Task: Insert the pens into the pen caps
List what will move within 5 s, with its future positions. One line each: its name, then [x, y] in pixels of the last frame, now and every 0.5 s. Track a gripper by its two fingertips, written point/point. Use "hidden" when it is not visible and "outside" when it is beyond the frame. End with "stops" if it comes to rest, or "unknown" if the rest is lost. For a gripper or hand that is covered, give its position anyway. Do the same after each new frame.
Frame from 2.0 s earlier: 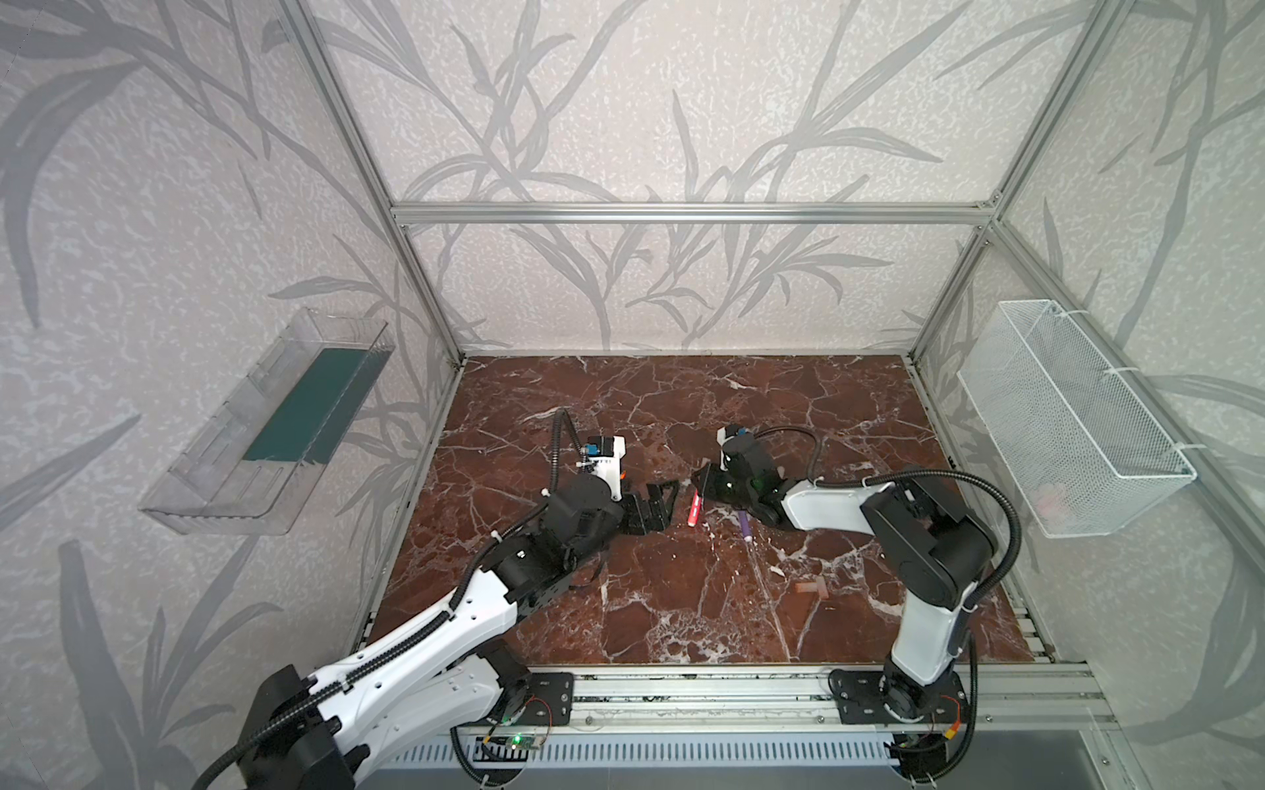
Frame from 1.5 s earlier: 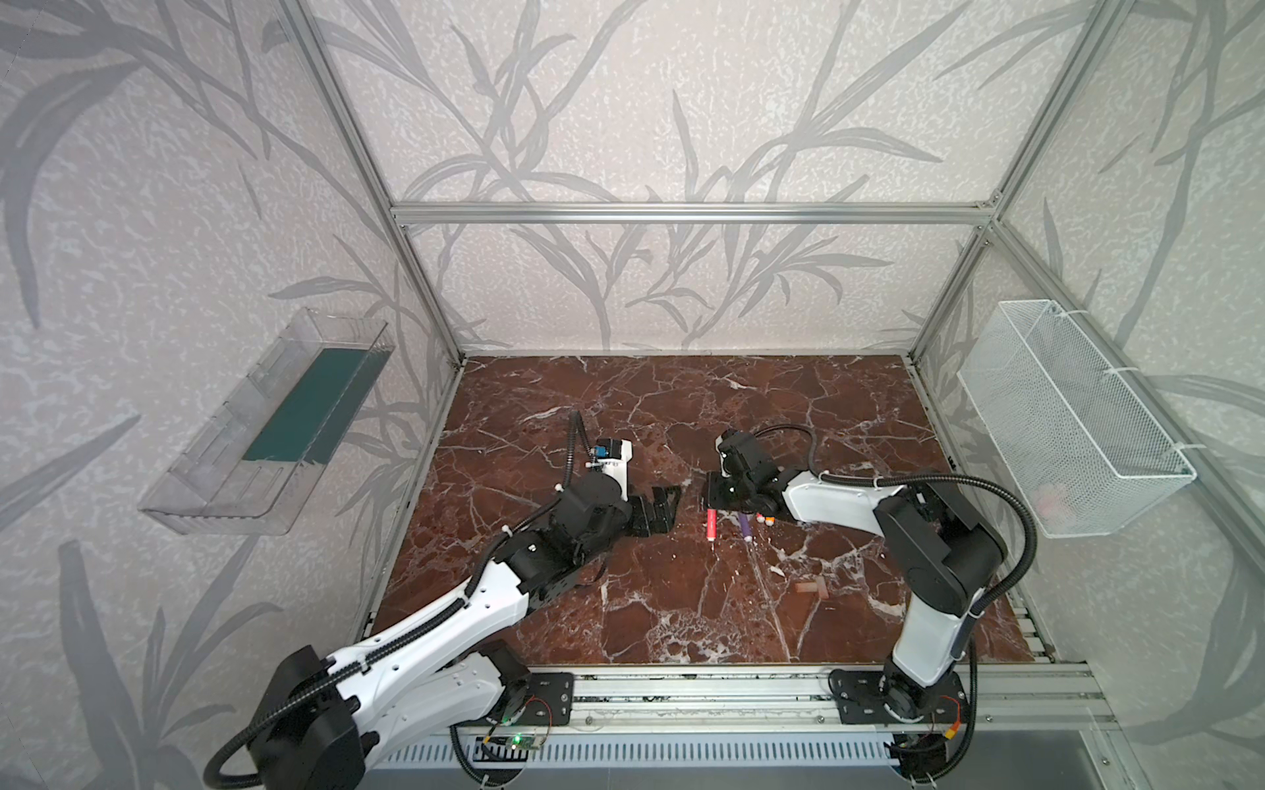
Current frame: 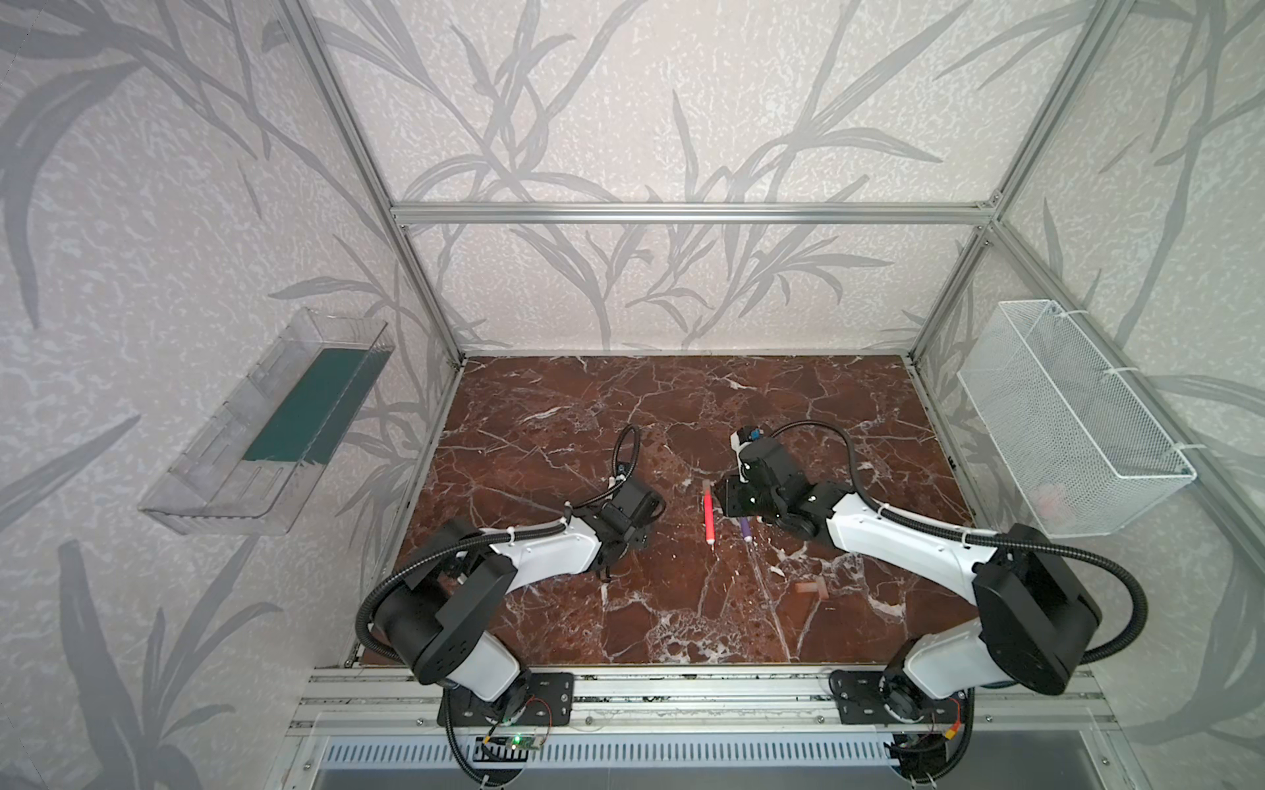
left gripper: [652, 512]/[654, 523] [654, 515]/[654, 530] [656, 518]/[654, 537] [661, 524]/[658, 540] stops
right gripper: [714, 488]/[721, 506] [713, 490]/[720, 509] [712, 493]/[718, 512] [697, 492]/[704, 513] [673, 490]/[683, 513] [680, 490]/[689, 512] [680, 507]/[686, 529] stops

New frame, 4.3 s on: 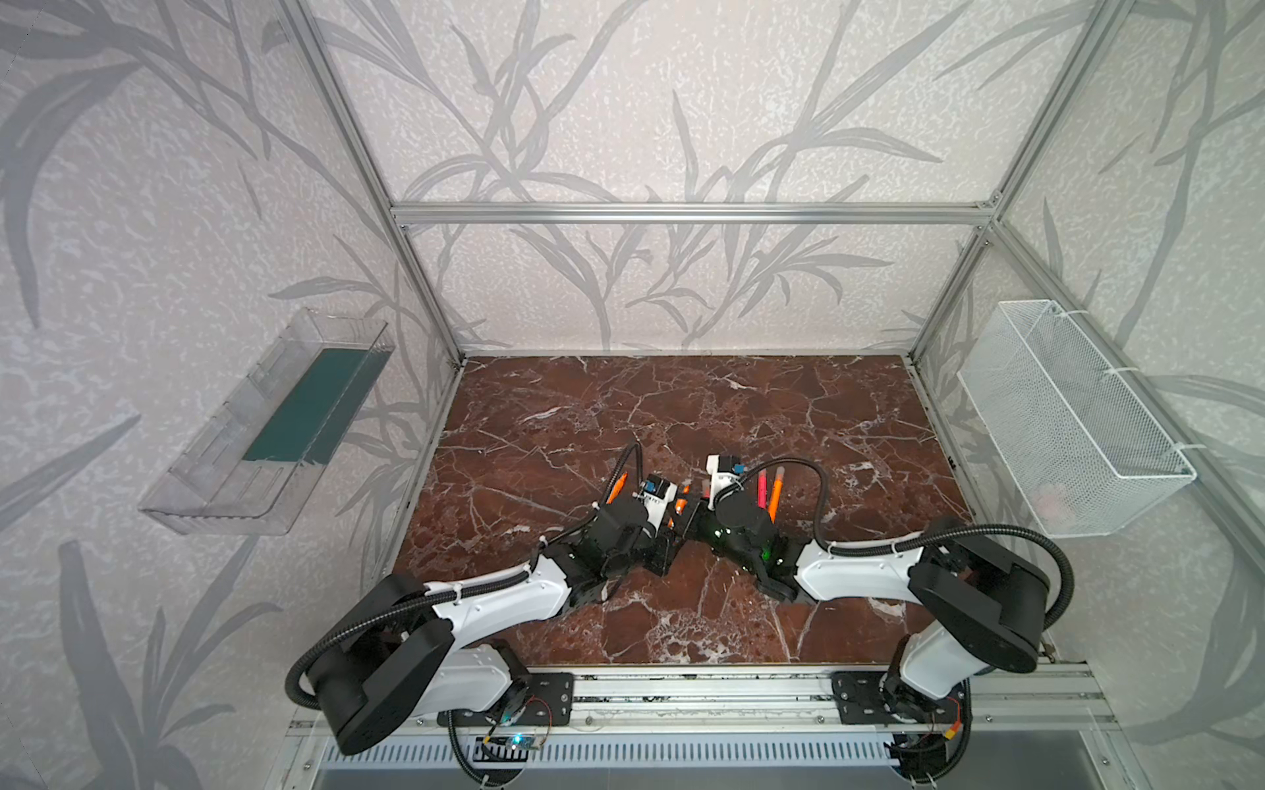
right gripper: [684, 504]/[684, 523] [686, 502]/[684, 521] [684, 500]/[684, 519] [684, 504]/[684, 523] [749, 530]/[755, 552] [773, 573]/[777, 597] [777, 576]/[781, 599] [784, 583]/[789, 604] [779, 584]/[783, 601] [772, 579]/[778, 592] [764, 572]/[770, 582]

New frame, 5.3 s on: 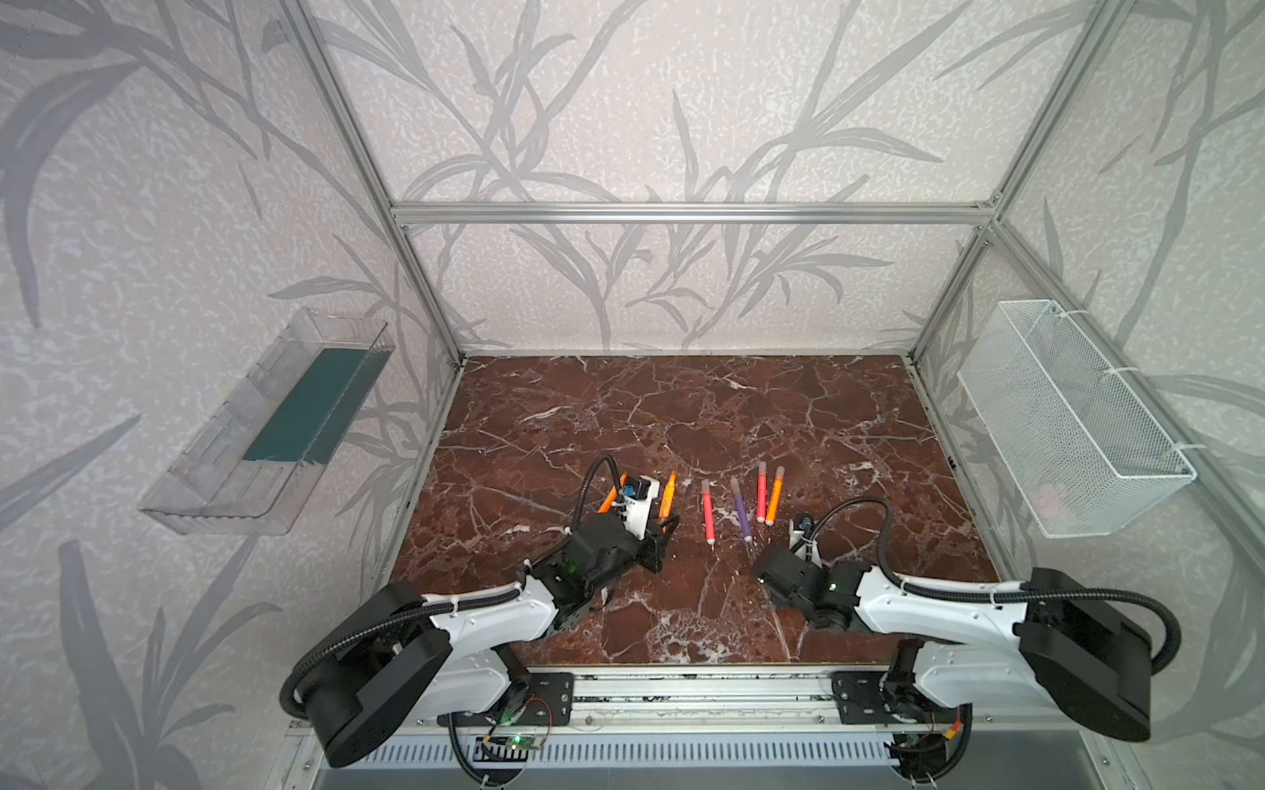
orange pen: [668, 500] [675, 506] [684, 513] stops
translucent pen cap: hidden hidden hidden [715, 476] [698, 468] [692, 468] [692, 468] [693, 470] [692, 470] stops
left gripper: [664, 515]/[678, 517] [674, 520]/[686, 524] [690, 527]/[698, 533] stops
right gripper: [757, 565]/[763, 573] [770, 540]/[775, 548] [743, 496]/[747, 504] [718, 476]/[719, 484] [698, 462]/[700, 472] [690, 460]/[694, 470] [690, 460]/[694, 470] [693, 462]/[695, 472] [692, 462]/[694, 472] [684, 466]/[688, 476] [685, 472]/[689, 481]

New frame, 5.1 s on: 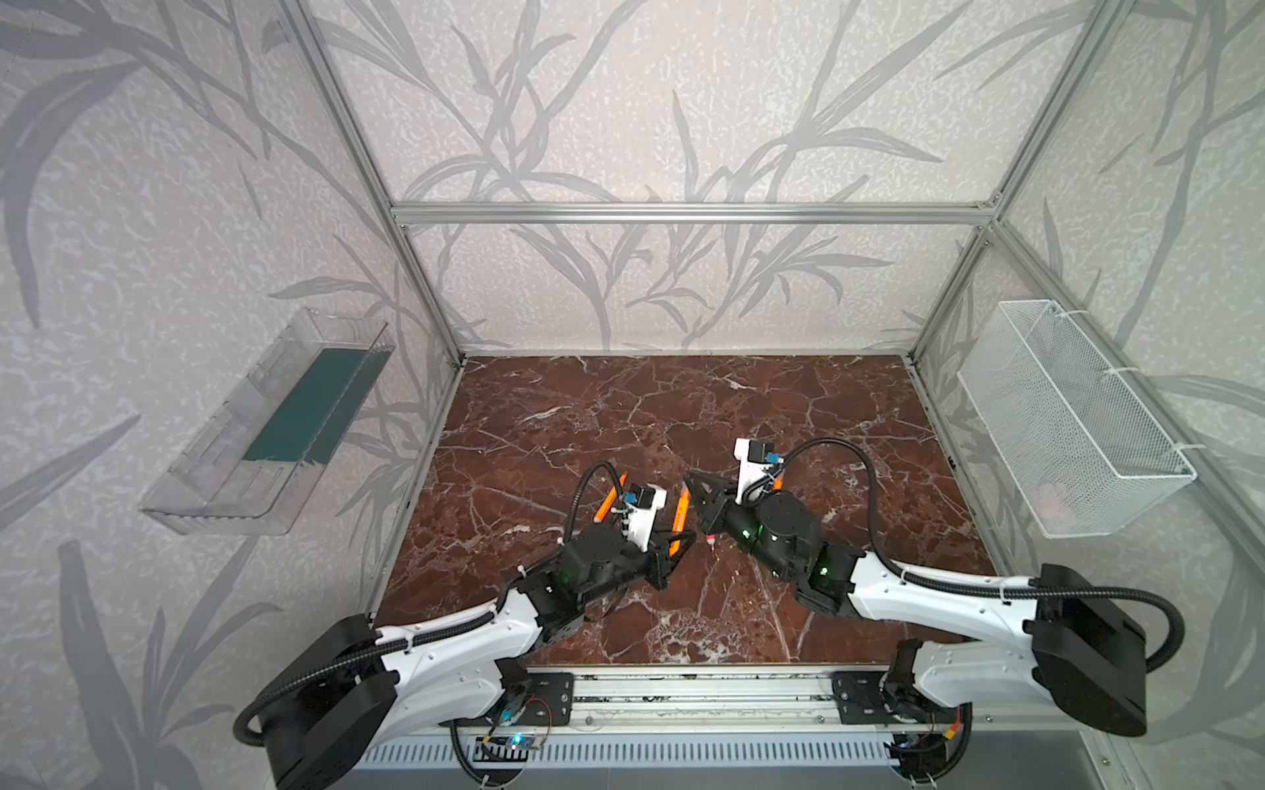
right gripper: [686, 474]/[690, 482] [685, 472]/[688, 483] [687, 472]/[688, 484] [682, 469]/[685, 483] [678, 465]/[683, 480] [681, 461]/[686, 476] [669, 460]/[673, 476] [669, 475]/[672, 490] [679, 490]/[680, 504] [686, 502]/[686, 516] [685, 510]/[685, 523]

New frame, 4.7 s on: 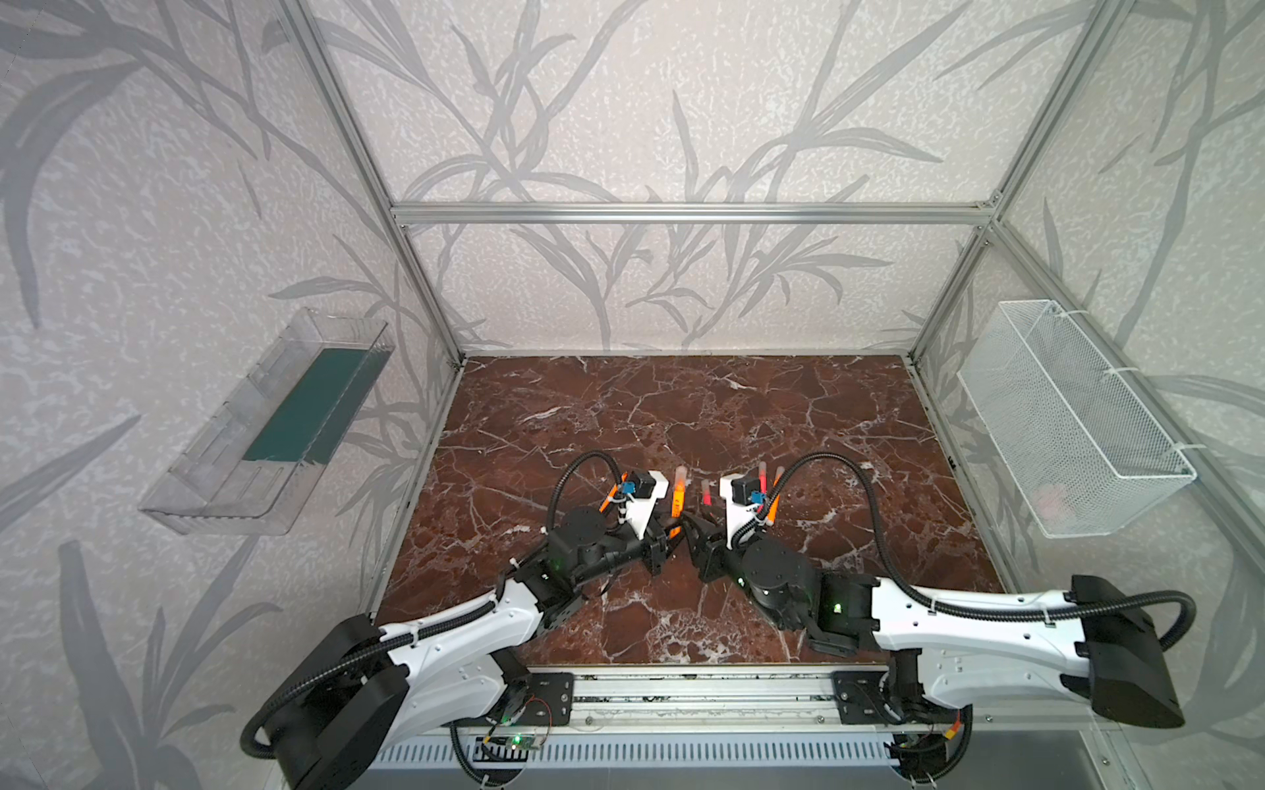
orange pen: [678, 506] [681, 510] [687, 514] [703, 514] [718, 515] [723, 521] stops
translucent pen cap: [680, 476] [684, 480] [688, 484] hidden hidden hidden hidden [715, 492] stops
left gripper: [680, 521]/[686, 531] [682, 524]/[686, 533] [680, 525]/[682, 534] [658, 521]/[664, 527] [637, 518]/[646, 521] [620, 517]/[634, 521] [609, 516]/[627, 521] [610, 512]/[627, 516] [614, 506]/[629, 510] [617, 503]/[629, 507] [632, 508]/[642, 512]
right gripper: [686, 510]/[686, 523] [685, 510]/[685, 523] [686, 509]/[687, 522] [697, 507]/[704, 514] [707, 504]/[720, 507] [707, 509]/[726, 511] [709, 513]/[729, 514] [722, 504]/[735, 516] [735, 497]/[741, 520] [731, 500]/[738, 523] [706, 502]/[714, 523]

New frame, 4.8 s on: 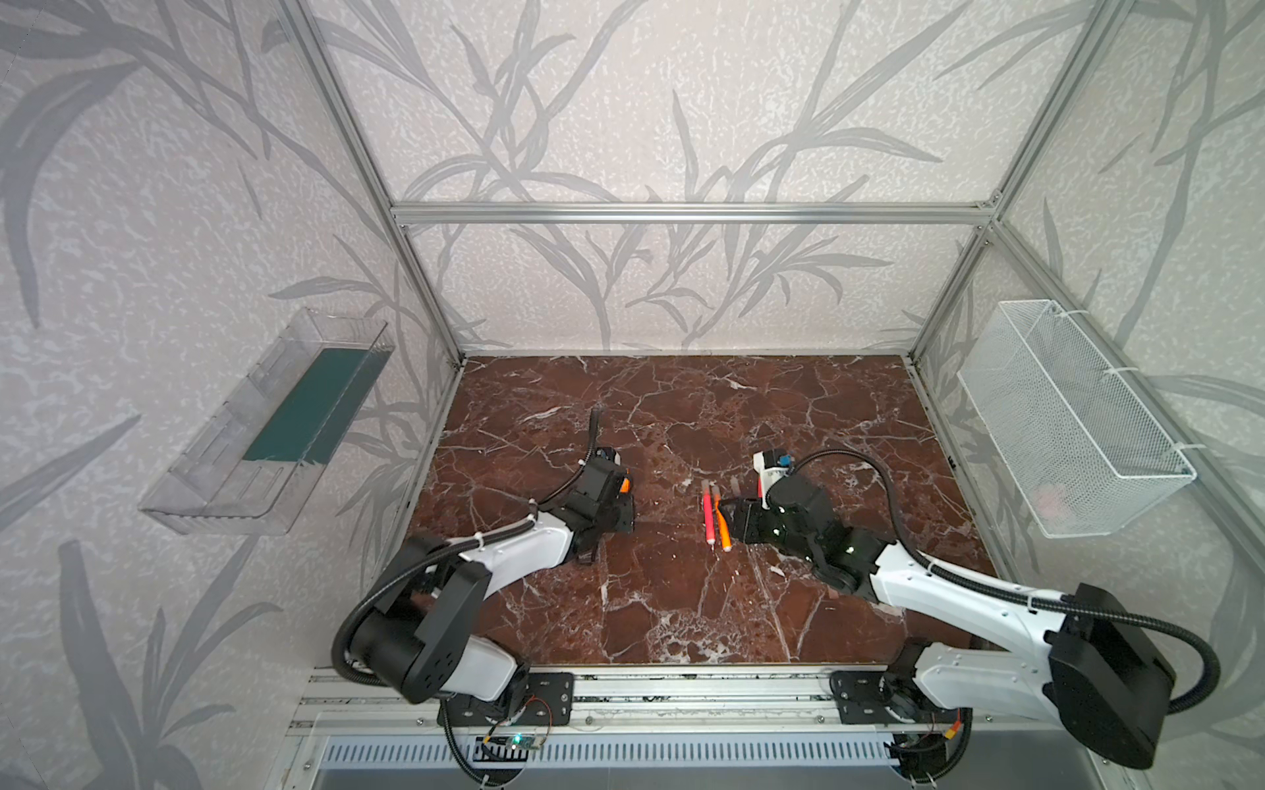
orange pen: [619, 500] [657, 508] [668, 512] [673, 515] [672, 512] [671, 509] [666, 501] [653, 489] stops
left gripper: [619, 502]/[630, 506] [652, 516]/[659, 522] [663, 519]/[667, 526] [669, 519]/[671, 527] [668, 519]/[672, 526] [666, 519]/[672, 525] [661, 515]/[668, 520] [649, 506]/[661, 508] stops
right gripper: [721, 504]/[729, 525] [682, 499]/[691, 520] [674, 500]/[681, 521] [674, 503]/[679, 523] [679, 502]/[679, 523] [682, 502]/[680, 523] [695, 505]/[694, 528] [732, 512]/[734, 537] [786, 512]/[792, 541] [801, 542]/[806, 575] [804, 560]/[808, 592]

